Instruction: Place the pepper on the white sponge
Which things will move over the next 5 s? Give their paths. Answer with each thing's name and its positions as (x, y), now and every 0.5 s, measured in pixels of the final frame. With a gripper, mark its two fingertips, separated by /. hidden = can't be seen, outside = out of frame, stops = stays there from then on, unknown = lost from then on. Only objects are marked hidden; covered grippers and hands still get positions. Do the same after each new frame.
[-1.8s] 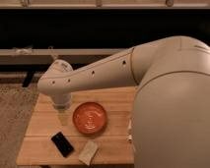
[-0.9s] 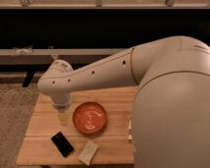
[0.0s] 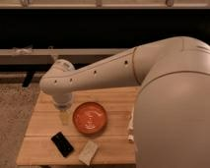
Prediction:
dried red chili pepper: hidden hidden (156, 148) (156, 148) (156, 148) (156, 148) (156, 148) (156, 148) (151, 145) (147, 138) (148, 135)
robot's right gripper: (66, 125)/(66, 101) (86, 123)/(87, 100) (110, 122)/(112, 99) (118, 121)/(122, 98) (137, 133)/(147, 112) (143, 150)/(160, 134) (143, 159)/(161, 146) (145, 162)/(165, 152) (149, 161)/(158, 155) (152, 149)/(153, 148) (152, 138)/(153, 138)

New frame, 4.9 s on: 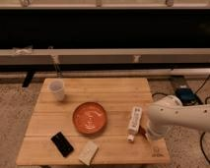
dried red chili pepper: (148, 135) (147, 136) (147, 137) (147, 137) (147, 137) (147, 137) (147, 137) (146, 137) (138, 132) (120, 127) (98, 127)
robot's right gripper: (151, 140)/(152, 140) (153, 131)/(154, 130) (148, 134)/(157, 126) (140, 143)/(157, 129) (139, 144)/(155, 130) (139, 144)/(155, 131) (140, 145)/(151, 136) (145, 141)/(148, 139) (140, 134)/(141, 133) (122, 131)/(123, 130) (98, 130)/(99, 128)

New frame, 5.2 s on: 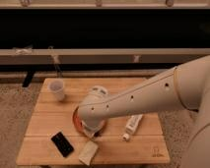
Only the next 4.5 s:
dried red chili pepper: (90, 128) (86, 135) (83, 143) (83, 149) (85, 151) (87, 150) (88, 149) (88, 149) stops
robot's right gripper: (92, 132)/(93, 131) (87, 140)/(88, 138) (85, 147)/(86, 145) (85, 152)/(85, 151) (87, 155)/(88, 153) (89, 154)/(90, 152) (86, 159)/(93, 145) (84, 162)/(96, 139) (84, 161)/(97, 138) (85, 160)/(98, 137)

